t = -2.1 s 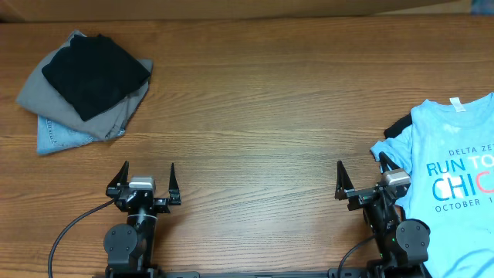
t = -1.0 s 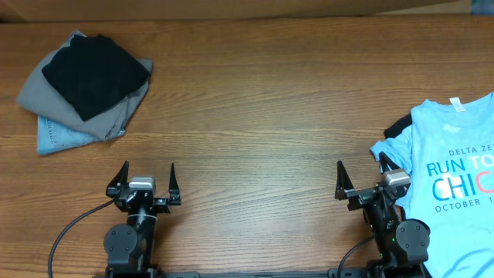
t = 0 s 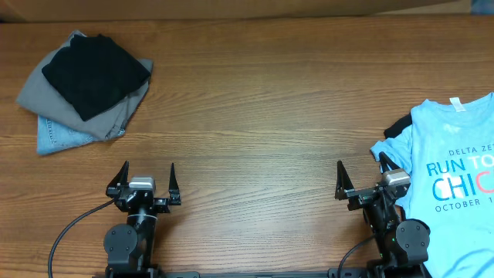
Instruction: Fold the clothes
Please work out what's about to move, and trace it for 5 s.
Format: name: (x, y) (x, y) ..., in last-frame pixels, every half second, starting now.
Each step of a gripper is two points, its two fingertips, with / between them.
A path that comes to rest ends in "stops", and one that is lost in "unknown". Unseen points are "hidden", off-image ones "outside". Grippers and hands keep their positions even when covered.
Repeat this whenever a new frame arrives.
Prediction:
robot's left gripper: (128, 165)/(171, 165) (128, 165)/(171, 165) (128, 165)/(171, 165) (132, 160)/(175, 163) (119, 154)/(166, 157) (123, 128)/(168, 130) (139, 122)/(180, 125) (140, 115)/(182, 118) (144, 114)/(184, 116) stops
robot's right gripper: (339, 163)/(379, 154) (339, 163)/(379, 154) (339, 163)/(379, 154) (332, 167)/(370, 154) (330, 170)/(366, 161) (326, 132)/(363, 132) (344, 113)/(377, 126) (400, 124)/(419, 145) (391, 134)/(408, 150) (391, 145)/(398, 151) (394, 151)/(395, 151)

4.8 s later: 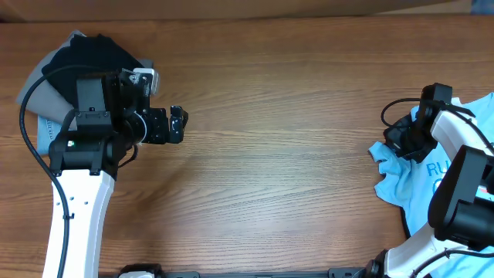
light blue printed t-shirt: (450, 185) (450, 185) (452, 176) (451, 173) (388, 150) (331, 179) (320, 187) (320, 187) (320, 187) (320, 187) (294, 175)
robot's left gripper: (145, 115)/(184, 117) (145, 115)/(184, 117) (145, 116)/(185, 118) (146, 118)/(185, 120) (136, 114)/(178, 115) (72, 96)/(128, 93) (121, 87)/(169, 91) (241, 83)/(266, 98) (250, 84)/(269, 95) (253, 83)/(265, 89) (225, 86)/(225, 86)
robot's right gripper: (391, 148)/(397, 152) (403, 143)/(403, 143) (410, 103)/(410, 103) (403, 95)/(403, 95) (317, 36)/(317, 36) (170, 138)/(191, 125) (271, 54)/(299, 56) (359, 48)/(389, 58) (360, 65)/(392, 77) (361, 73)/(393, 85) (363, 73)/(395, 85)

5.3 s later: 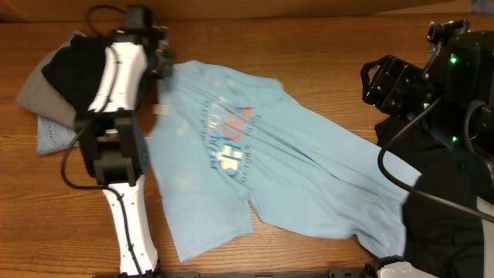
robot's left gripper: (161, 70)/(161, 70) (148, 46)/(168, 46) (223, 71)/(243, 80) (225, 93)/(243, 105) (220, 88)/(224, 91) (178, 82)/(193, 85) (180, 85)/(200, 90) (171, 56)/(195, 61) (177, 59)/(204, 64) (214, 60)/(237, 72) (243, 66)/(261, 87)
robot's right gripper: (365, 72)/(397, 84) (380, 72)/(410, 89) (397, 72)/(422, 91) (395, 74)/(422, 94) (395, 72)/(423, 92) (380, 93)/(404, 111) (358, 148)/(370, 158) (351, 133)/(354, 137) (352, 97)/(356, 101) (363, 72)/(378, 80) (387, 58)/(409, 68)

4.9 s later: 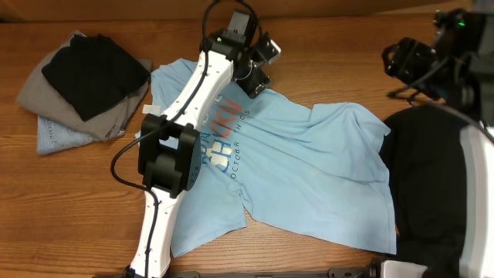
light blue printed t-shirt: (262, 156) (262, 156) (251, 145) (240, 135) (235, 130) (235, 130) (235, 130) (241, 133) (248, 135) stops
robot's left gripper: (243, 64)/(263, 86) (243, 78)/(258, 95) (244, 70)/(244, 70) (183, 33)/(199, 37) (174, 12)/(210, 22) (129, 19)/(178, 31) (94, 29)/(153, 37) (80, 89)/(140, 92) (106, 144)/(152, 137) (137, 201)/(172, 189) (155, 214)/(185, 197)
robot's right gripper: (384, 56)/(405, 66) (388, 64)/(410, 74) (387, 69)/(408, 81) (382, 73)/(405, 87) (362, 119)/(383, 134) (350, 160)/(367, 174) (355, 158)/(365, 169) (378, 183)/(379, 184) (405, 177)/(408, 181) (406, 173)/(409, 177) (406, 171)/(410, 175)

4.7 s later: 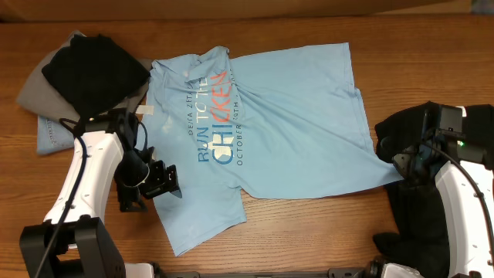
robot's left gripper: (148, 210)/(181, 196) (159, 224)/(187, 206) (173, 238)/(183, 230) (173, 246)/(188, 235) (178, 253)/(193, 239) (179, 257)/(196, 243) (176, 244)/(193, 232) (172, 254)/(190, 241) (173, 250)/(186, 240) (181, 236)/(181, 236) (163, 210)/(163, 210)
robot's right gripper: (406, 173)/(410, 177) (406, 171)/(410, 175) (407, 170)/(410, 173) (407, 168)/(410, 172) (407, 168)/(410, 172) (407, 167)/(411, 171) (407, 167)/(411, 172) (407, 167)/(411, 171) (407, 166)/(411, 171) (407, 165)/(411, 170) (391, 169)/(399, 177)

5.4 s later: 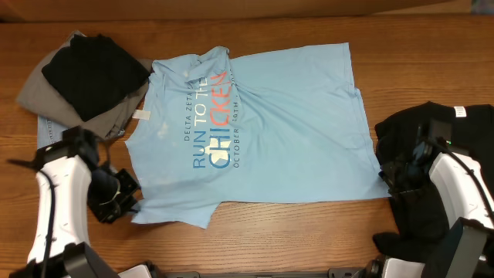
light blue printed t-shirt: (249, 134) (248, 138) (248, 138) (248, 138) (248, 138) (249, 130) (252, 131) (254, 138) (255, 135) (256, 126) (259, 126)
robot's left gripper: (138, 211)/(138, 210) (119, 210)/(119, 209) (119, 209)/(119, 209) (118, 206)/(118, 206) (117, 204)/(117, 204) (102, 189)/(102, 189) (96, 195)/(96, 195) (88, 194)/(89, 194) (111, 176)/(111, 176) (108, 140)/(108, 140) (137, 133)/(137, 133)
robot's right gripper: (381, 181)/(389, 192) (369, 191)/(382, 206) (364, 213)/(371, 223) (363, 207)/(372, 221) (371, 211)/(372, 213) (392, 193)/(392, 193) (409, 199)/(409, 199) (413, 199)/(413, 199) (401, 180)/(401, 180) (394, 162)/(394, 162) (392, 148)/(392, 149)

